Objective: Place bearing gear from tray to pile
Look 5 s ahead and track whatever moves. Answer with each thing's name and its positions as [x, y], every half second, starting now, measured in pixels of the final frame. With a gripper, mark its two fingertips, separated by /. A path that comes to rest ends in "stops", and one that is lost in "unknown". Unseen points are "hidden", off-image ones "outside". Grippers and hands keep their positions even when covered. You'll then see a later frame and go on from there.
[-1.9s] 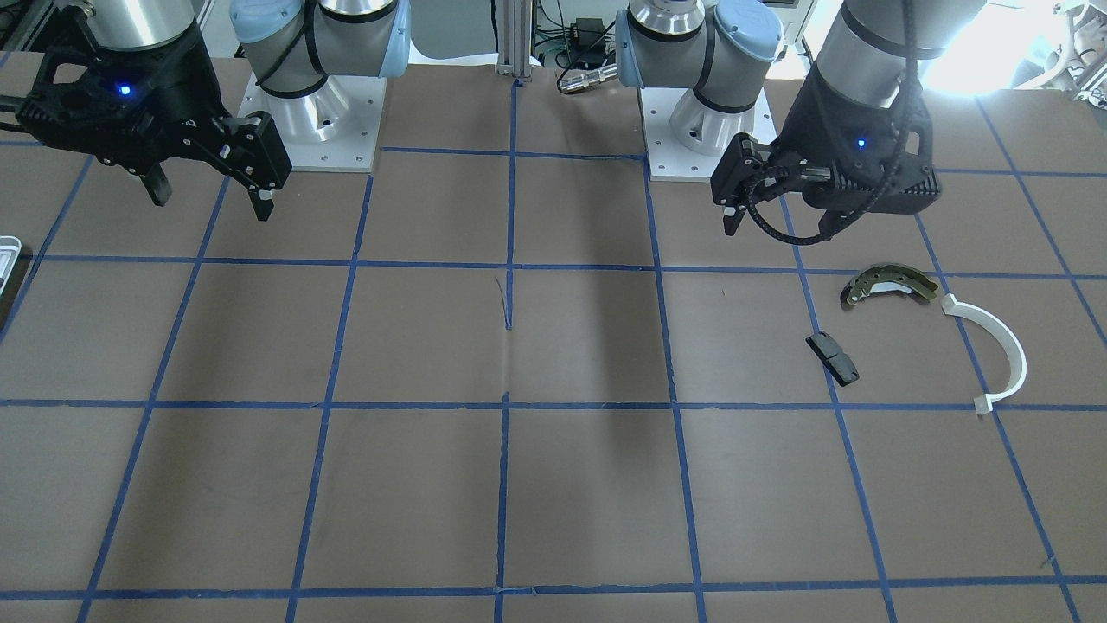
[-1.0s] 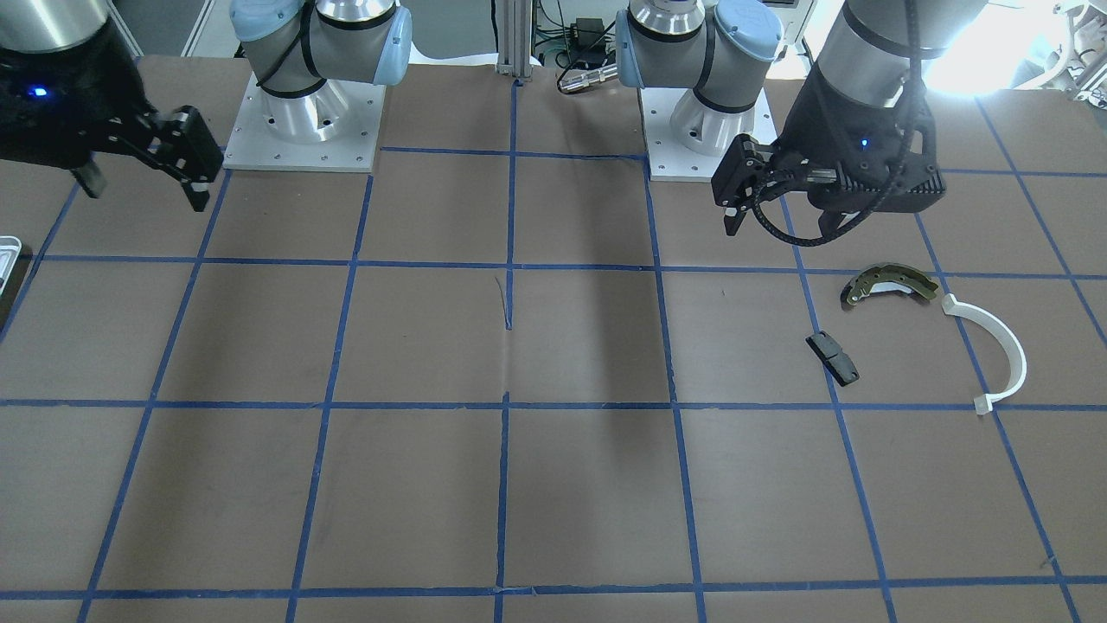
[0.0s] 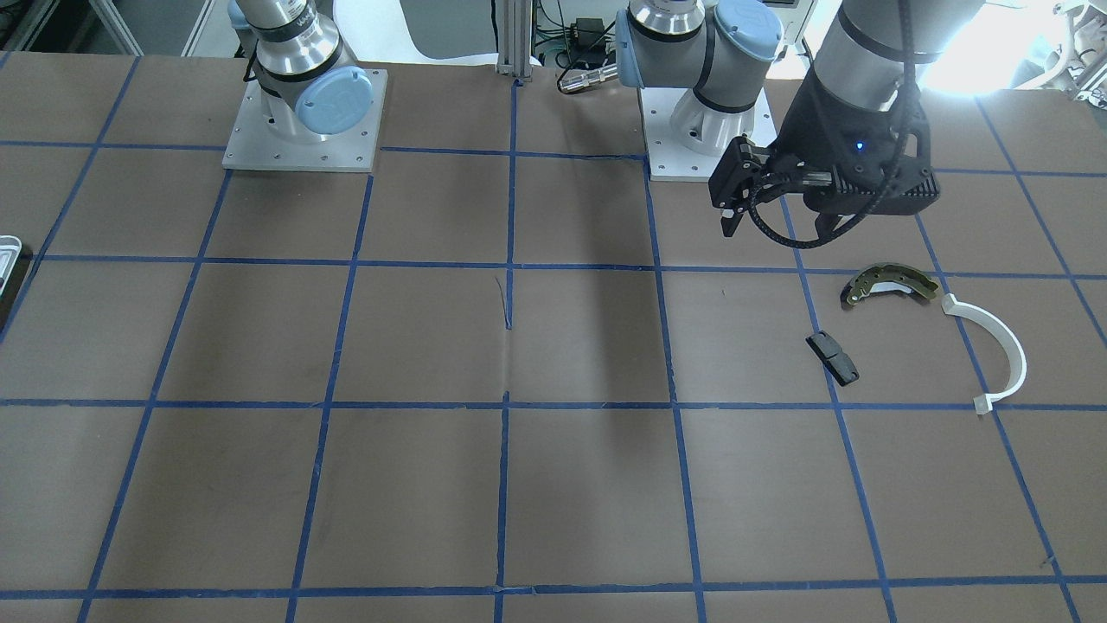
robot's right gripper: outside outside outside outside outside outside outside outside outside [169, 308]/[152, 307] [375, 356]/[361, 353]

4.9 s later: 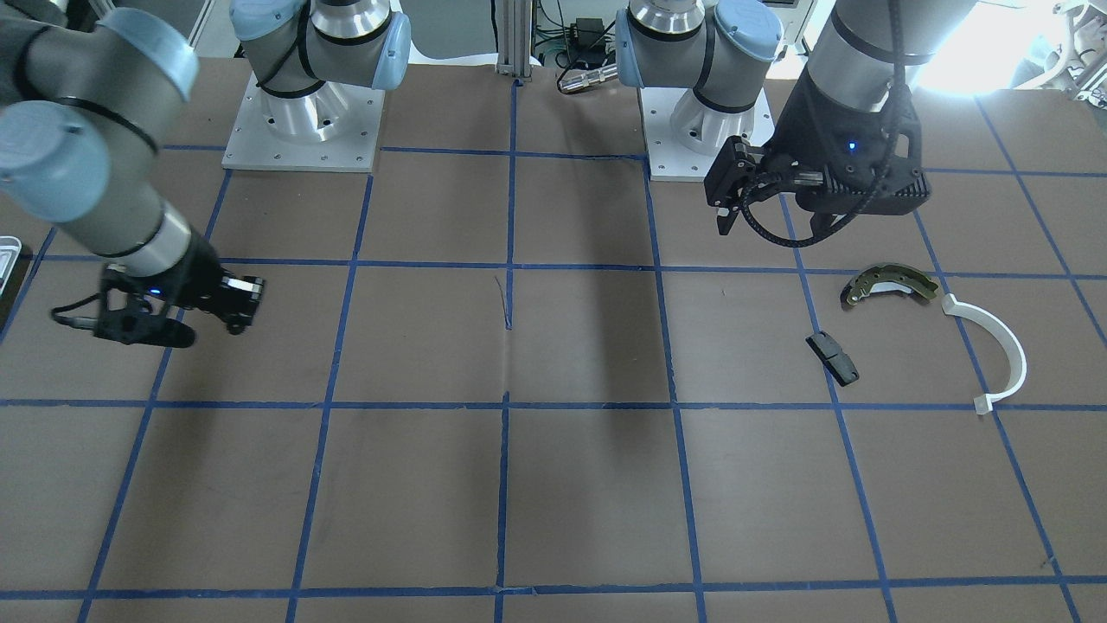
robot's left gripper: [809, 232]/[723, 231] [810, 232]/[724, 230] [811, 231]/[725, 230] [793, 259]/[710, 258] [651, 342]/[576, 346] [576, 380]/[510, 381] [549, 383]/[487, 385] [541, 392]/[486, 393] [532, 398]/[492, 398] [524, 398]/[509, 398] [616, 399]/[600, 398]
robot's right gripper: [338, 345]/[322, 342] [502, 381]/[488, 377] [508, 384]/[473, 376] [347, 347]/[276, 337] [110, 298]/[29, 303] [2, 243]/outside outside outside outside stops

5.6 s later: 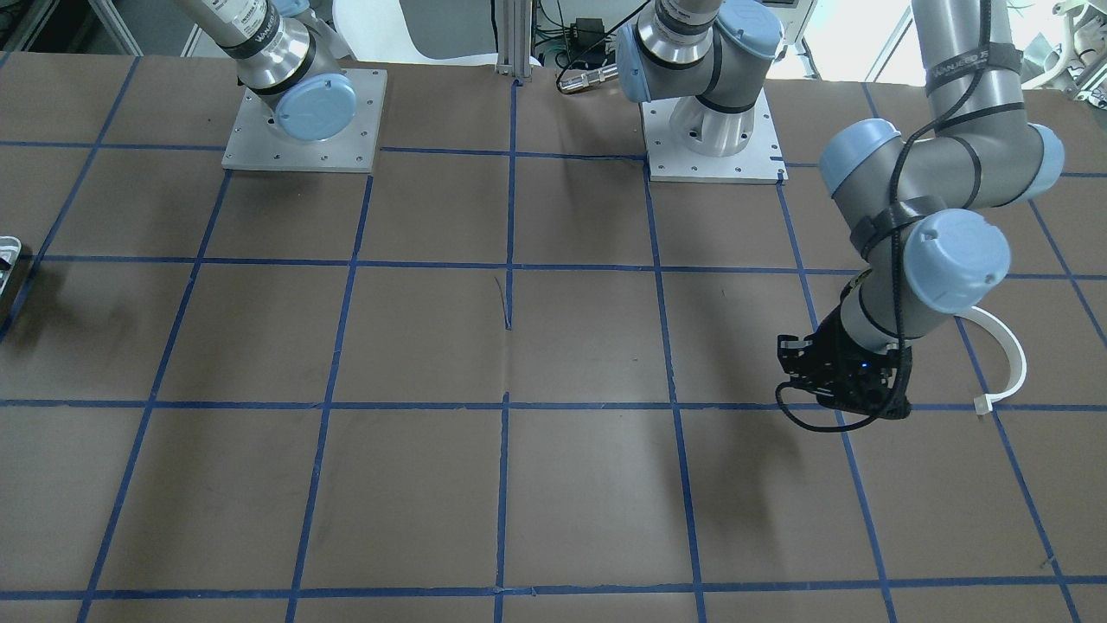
robot's left gripper: [808, 385]/[792, 382] [876, 368]/[860, 367] [881, 357]/[866, 356] [898, 354]/[872, 351] [939, 349]/[873, 341] [965, 318]/[890, 312] [912, 309]/[836, 303] [871, 322]/[797, 312] [767, 338]/[695, 332] [640, 356]/[573, 355] [584, 377]/[521, 379]
robot's right gripper: [0, 273]/outside outside outside outside [167, 304]/[151, 315] [371, 340]/[354, 347] [515, 394]/[499, 399] [529, 395]/[480, 409] [419, 335]/[339, 350] [336, 221]/[242, 230] [304, 172]/[205, 172]

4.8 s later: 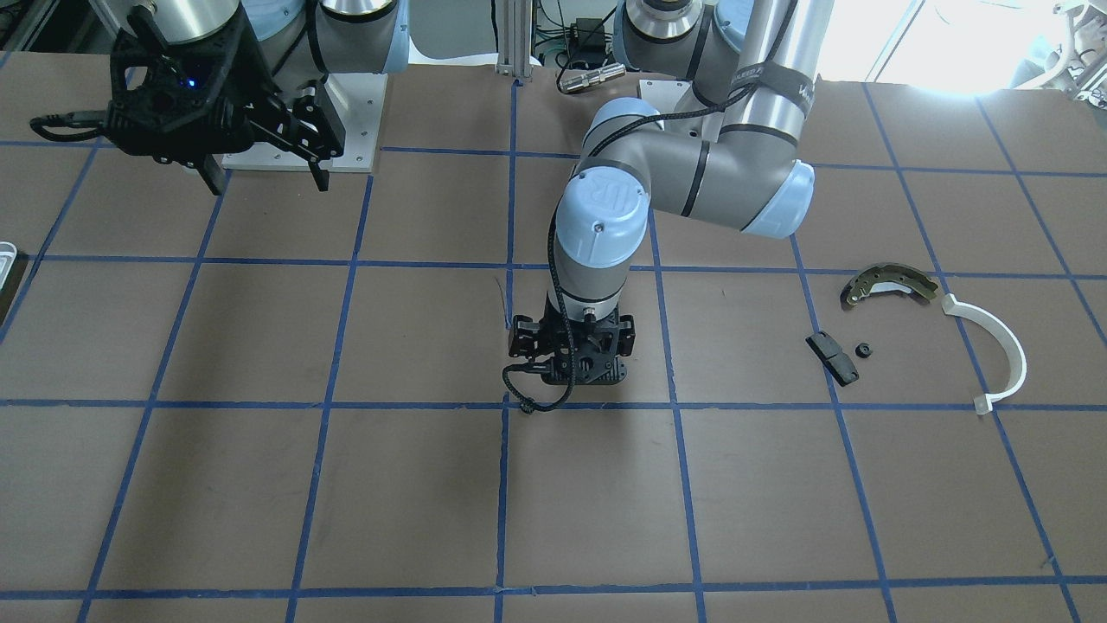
small black bearing gear: [526, 407] hidden hidden hidden hidden hidden hidden hidden hidden hidden [880, 355]
robot's left gripper: [601, 365]/[536, 365] [568, 391]/[510, 394] [557, 404]/[508, 407] [543, 412]/[517, 413] [550, 412]/[534, 412] [719, 399]/[701, 399] [880, 362]/[862, 361] [924, 346]/[909, 344] [902, 353]/[887, 351] [892, 356]/[877, 353] [892, 358]/[878, 355]
robot's right gripper: [319, 189]/[222, 193] [298, 168]/[199, 167] [297, 184]/[198, 179] [298, 188]/[199, 183] stops

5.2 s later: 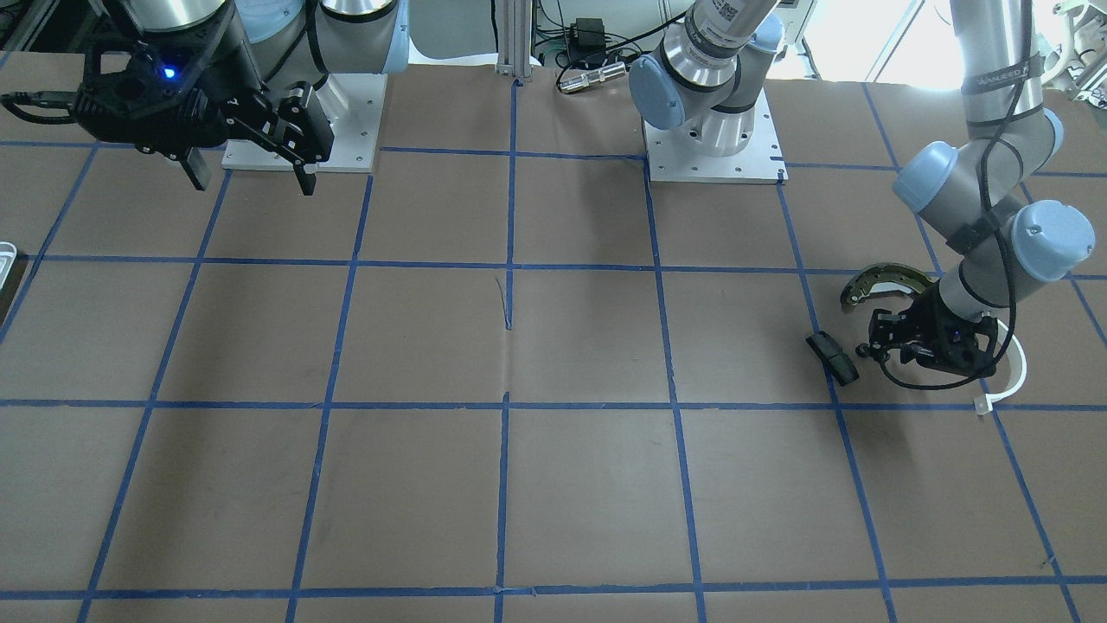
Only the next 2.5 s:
robot's left gripper: [898, 359]/[878, 355] [944, 355]/[899, 346] [871, 316]/[812, 307] [797, 246]/[724, 239] [801, 204]/[717, 198] [792, 192]/[708, 185]

